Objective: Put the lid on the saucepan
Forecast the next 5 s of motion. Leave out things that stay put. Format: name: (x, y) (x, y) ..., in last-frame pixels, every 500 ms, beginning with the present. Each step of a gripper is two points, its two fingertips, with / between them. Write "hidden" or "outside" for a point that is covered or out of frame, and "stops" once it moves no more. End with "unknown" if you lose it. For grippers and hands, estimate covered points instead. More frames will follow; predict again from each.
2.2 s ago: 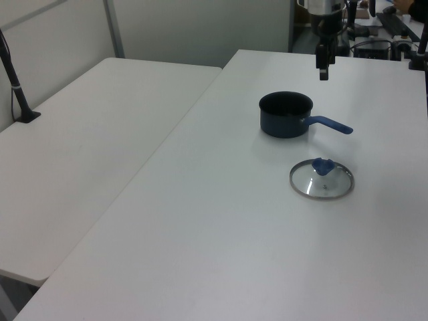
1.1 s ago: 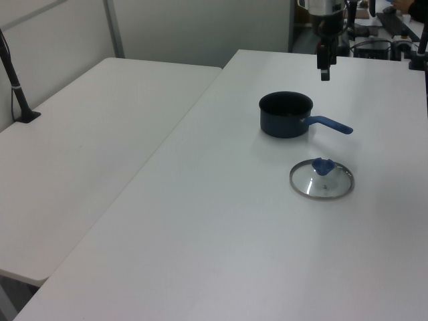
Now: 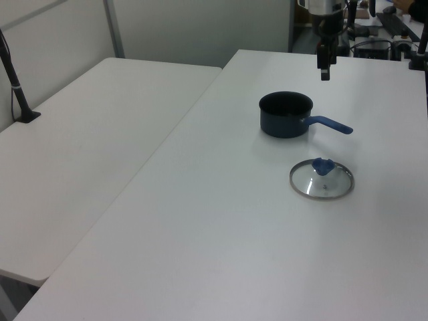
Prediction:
gripper: (332, 65)/(326, 81) (330, 72)/(326, 87) (332, 100)/(333, 118) (327, 125)/(330, 144) (323, 148)/(325, 169) (321, 154)/(324, 174) (318, 155)/(318, 174) (317, 158)/(317, 177) (318, 161)/(316, 176) (318, 162)/(316, 176) (316, 160)/(314, 174)

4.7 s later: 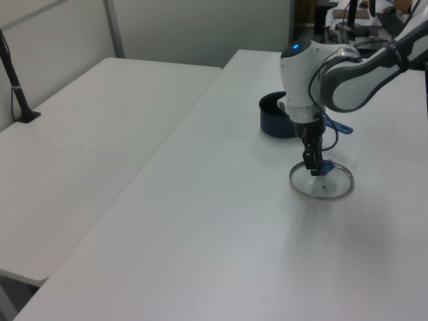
glass lid with blue knob: (322, 179) (318, 176) (315, 168) (308, 154) (303, 141) (299, 133) (293, 127) (290, 119) (289, 111) (287, 105) (286, 99)
gripper: (318, 162)/(316, 176) (316, 160)/(313, 173) (313, 152)/(310, 165) (308, 137)/(303, 149) (305, 125)/(298, 135) (301, 117)/(294, 127) (295, 110)/(286, 120) (293, 104)/(284, 113) (292, 97)/(283, 105) (291, 89)/(281, 97) (291, 85)/(280, 93)

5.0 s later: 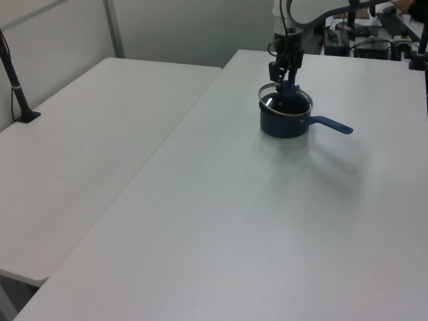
gripper: (291, 85)/(280, 92) (294, 81)/(283, 88) (291, 85)/(280, 92) (290, 85)/(280, 93) (287, 90)/(277, 97) (288, 92)/(275, 101) (286, 93)/(276, 101) (286, 91)/(277, 98) (285, 89)/(275, 96) (287, 87)/(272, 99) (290, 94)/(277, 107)

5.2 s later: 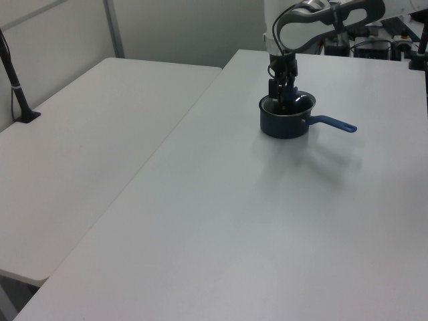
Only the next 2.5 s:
gripper: (290, 93)/(278, 107) (295, 92)/(284, 106) (306, 90)/(295, 105) (313, 101)/(305, 115) (313, 98)/(305, 113) (315, 72)/(306, 85)

